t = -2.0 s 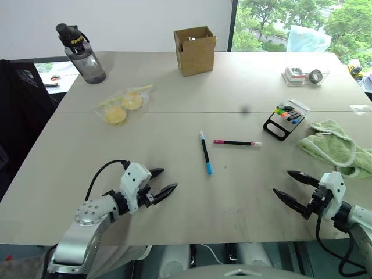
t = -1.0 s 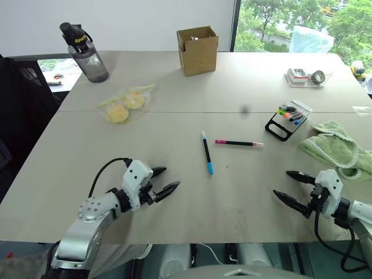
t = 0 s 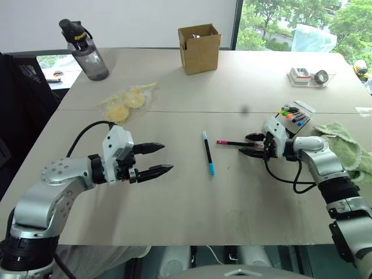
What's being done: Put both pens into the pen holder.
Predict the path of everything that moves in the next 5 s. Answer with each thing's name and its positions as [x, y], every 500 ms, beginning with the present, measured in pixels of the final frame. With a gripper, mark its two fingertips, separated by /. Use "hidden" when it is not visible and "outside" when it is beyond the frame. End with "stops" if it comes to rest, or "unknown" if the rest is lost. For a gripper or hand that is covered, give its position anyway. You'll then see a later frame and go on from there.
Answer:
black pen with pink end: [238, 143] [236, 149] [212, 118] [204, 117] [206, 131] [202, 148] [203, 153] [223, 133] [273, 108] [282, 109] [283, 110]
left gripper: [165, 146]/[174, 166] [165, 138]/[174, 158] [195, 119]/[203, 120] [201, 103]/[206, 102] [206, 112]/[209, 113] [210, 131]/[212, 136] [214, 129]/[217, 138] [202, 103]/[213, 121] [207, 114]/[218, 137] stops
right gripper: [245, 137]/[238, 149] [242, 149]/[239, 153] [220, 124]/[217, 128] [214, 124]/[211, 129] [213, 126]/[205, 139] [199, 142]/[192, 158] [196, 149]/[193, 156] [215, 130]/[213, 135] [266, 99]/[262, 105] [281, 98]/[277, 103] [287, 93]/[279, 101]

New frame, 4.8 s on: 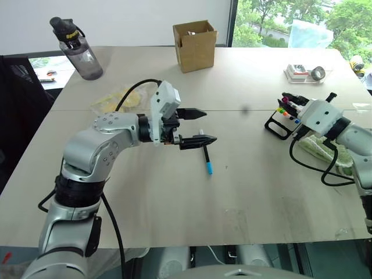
black pen with pink end: [282, 109] [285, 113] [287, 117] [289, 120] stops
black pen with blue end: [206, 153] [206, 153] [206, 153] [206, 153] [206, 153] [206, 153] [211, 152] [218, 149] [236, 144] [246, 149] [259, 139]
left gripper: [207, 114]/[217, 138] [210, 113]/[220, 137] [193, 124]/[206, 145] [187, 134]/[204, 149] [201, 138]/[219, 145] [205, 143]/[218, 145] [210, 143]/[218, 145] [220, 139]/[225, 141] [239, 135]/[244, 136] [249, 139]/[256, 142] [238, 138]/[250, 148]
right gripper: [282, 94]/[277, 99] [294, 92]/[282, 103] [268, 107]/[253, 124] [247, 126]/[230, 146] [258, 136]/[241, 156] [271, 137]/[253, 157] [270, 137]/[253, 155] [267, 137]/[253, 151] [261, 128]/[253, 134] [256, 119]/[251, 121] [259, 111]/[255, 114]

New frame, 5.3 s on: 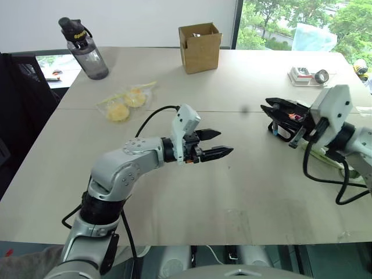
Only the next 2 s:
black pen with blue end: [276, 119] [282, 111] [288, 111] [292, 118] [295, 124]
left gripper: [221, 133]/[234, 149] [225, 119]/[241, 137] [226, 124]/[241, 142] [216, 130]/[230, 148] [199, 146]/[213, 162]
right gripper: [265, 99]/[260, 105] [270, 94]/[265, 102] [274, 87]/[269, 93] [275, 106]/[264, 119] [282, 141]/[264, 159]

